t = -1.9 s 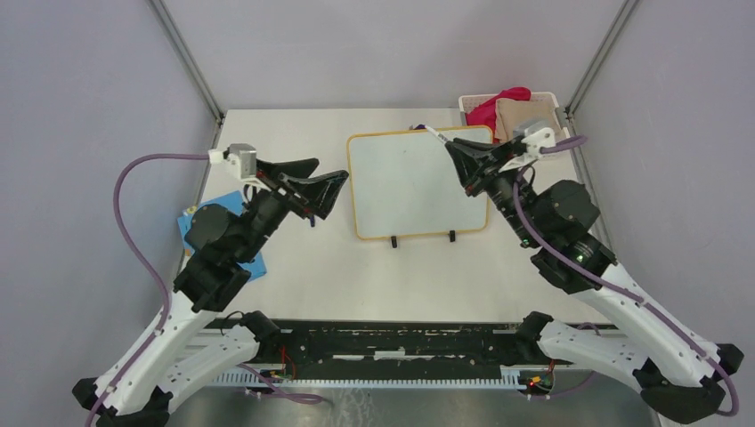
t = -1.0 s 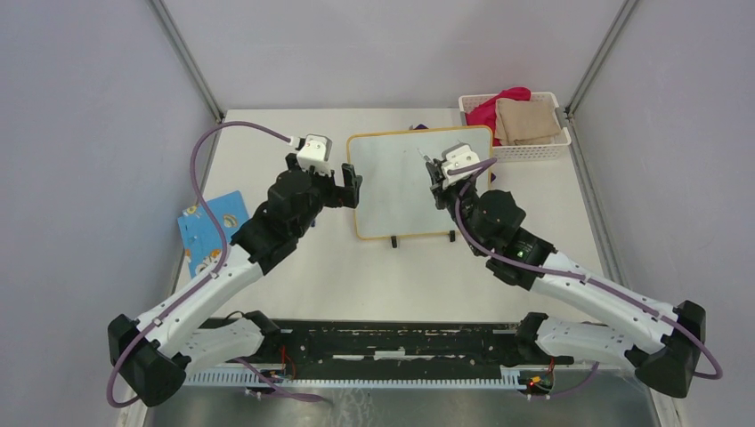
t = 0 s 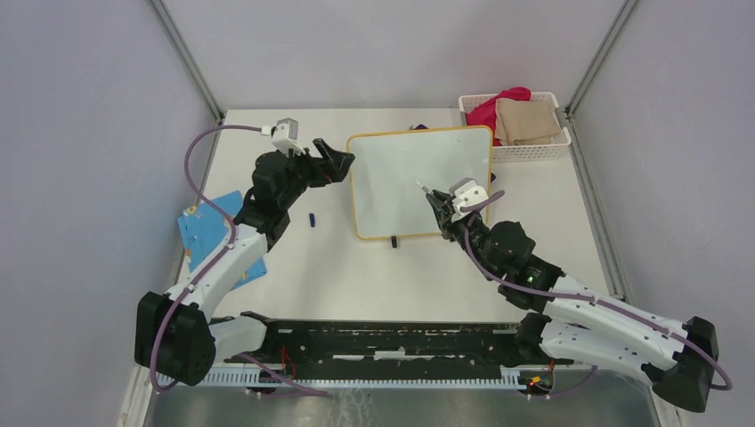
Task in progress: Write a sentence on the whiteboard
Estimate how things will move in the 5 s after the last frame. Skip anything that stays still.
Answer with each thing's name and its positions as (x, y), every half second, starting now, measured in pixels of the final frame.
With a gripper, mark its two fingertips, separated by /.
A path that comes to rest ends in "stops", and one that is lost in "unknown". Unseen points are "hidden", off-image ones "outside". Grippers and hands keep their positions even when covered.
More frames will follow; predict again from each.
white marker pen: (427, 192) (422, 193) (422, 193) (423, 193) (417, 197) (413, 199) (412, 199) (412, 200) (409, 203) stops
robot's left gripper: (326, 159)/(352, 155) (325, 152)/(351, 151) (332, 180)/(357, 181) (333, 186)/(357, 186) (351, 191)/(368, 193) (361, 196)/(371, 199) (365, 201)/(371, 203) stops
robot's right gripper: (429, 192)/(432, 190) (420, 194)/(423, 192) (425, 196)/(428, 194) (424, 195)/(427, 193) (417, 200)/(419, 197) (414, 201)/(416, 199) (414, 201)/(416, 199) (414, 201)/(416, 199) (409, 204)/(412, 202) stops

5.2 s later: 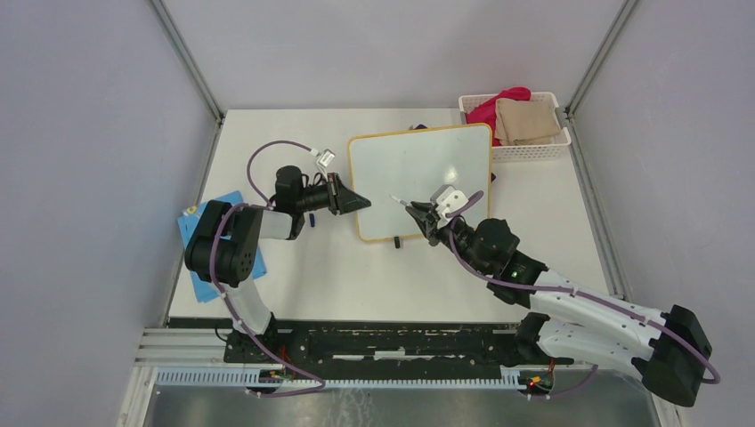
white marker pen: (406, 205) (400, 200) (396, 189) (390, 177) (384, 173) (381, 171) (377, 169) (374, 167) (373, 168) (377, 171) (378, 175)
robot's right gripper: (407, 206)/(409, 204) (403, 203)/(406, 201) (395, 186)/(398, 184) (392, 176)/(394, 175) (387, 172)/(390, 171) (386, 172)/(389, 170) (386, 170)/(388, 169) (381, 167)/(384, 166) (377, 171)/(380, 169) (385, 175)/(388, 173) (387, 180)/(390, 179)

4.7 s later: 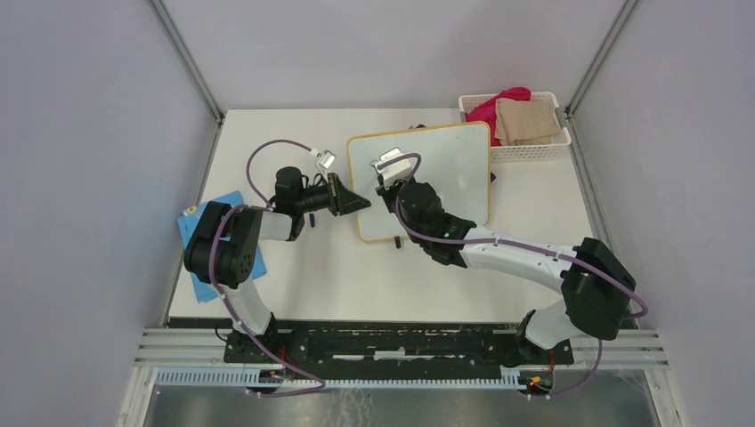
white marker pen: (379, 172) (378, 177) (369, 176) (379, 174) (389, 173) (391, 171) (391, 174) (393, 172) (394, 168) stops

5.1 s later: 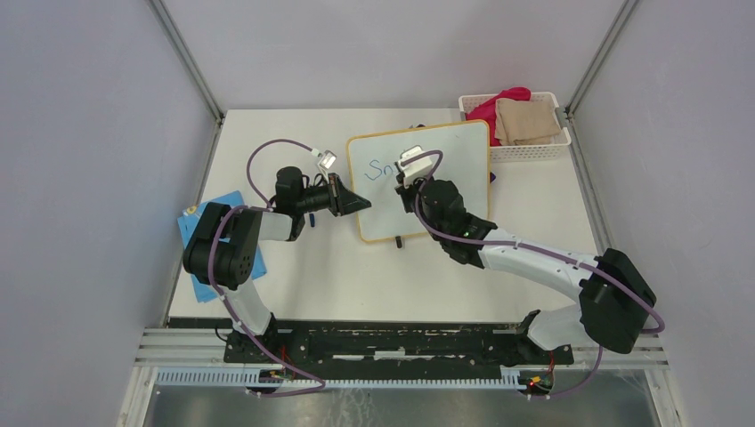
white marker pen: (399, 171) (399, 166) (403, 167) (408, 171) (415, 169) (411, 167) (410, 165) (412, 170) (417, 165) (416, 153) (416, 156)
robot's right gripper: (402, 177)/(404, 175) (402, 171)/(405, 170) (405, 170)/(408, 169) (410, 177)/(413, 176) (416, 172)/(419, 171) (411, 170)/(414, 168) (411, 170)/(413, 169) (413, 175)/(416, 174) (418, 165)/(421, 164) (416, 153)/(418, 152) (416, 159)/(419, 158)

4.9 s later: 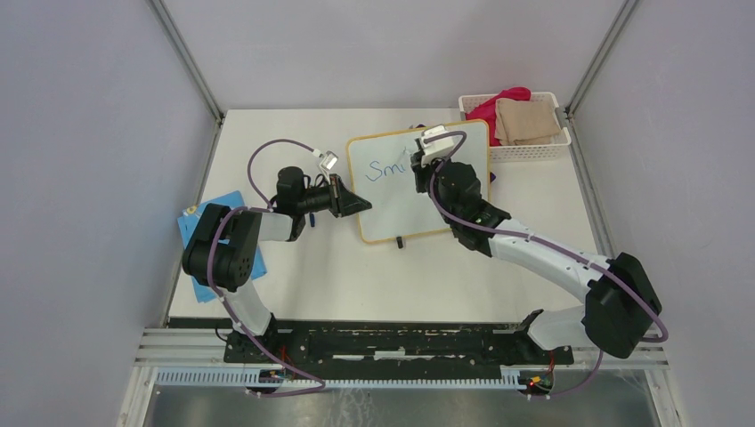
white marker pen: (415, 155) (419, 168) (423, 173) (425, 170) (427, 168) (428, 167) (427, 163) (430, 164) (435, 167) (437, 169) (414, 170)
robot's right gripper: (415, 156)/(418, 155) (421, 173)/(423, 172) (425, 177)/(427, 176) (424, 171)/(427, 170) (426, 170)/(429, 169) (429, 168)/(432, 167) (427, 162)/(430, 161) (425, 168)/(428, 167) (431, 173)/(434, 172) (436, 169)/(439, 168) (406, 170)/(409, 168)

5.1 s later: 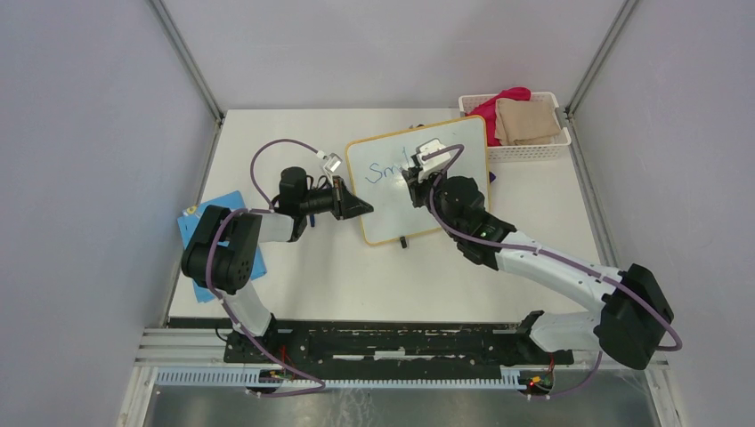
white marker pen: (407, 170) (407, 166) (407, 164) (408, 163) (416, 165) (437, 171) (445, 174) (441, 173) (438, 174) (434, 176) (432, 178)
robot's right gripper: (406, 170)/(408, 168) (406, 168)/(409, 166) (408, 166)/(411, 165) (409, 166)/(412, 165) (409, 166)/(412, 165) (426, 162)/(430, 161) (445, 173)/(448, 172) (442, 172)/(445, 172) (441, 172)/(444, 171) (436, 178)/(439, 177) (431, 187)/(434, 186)

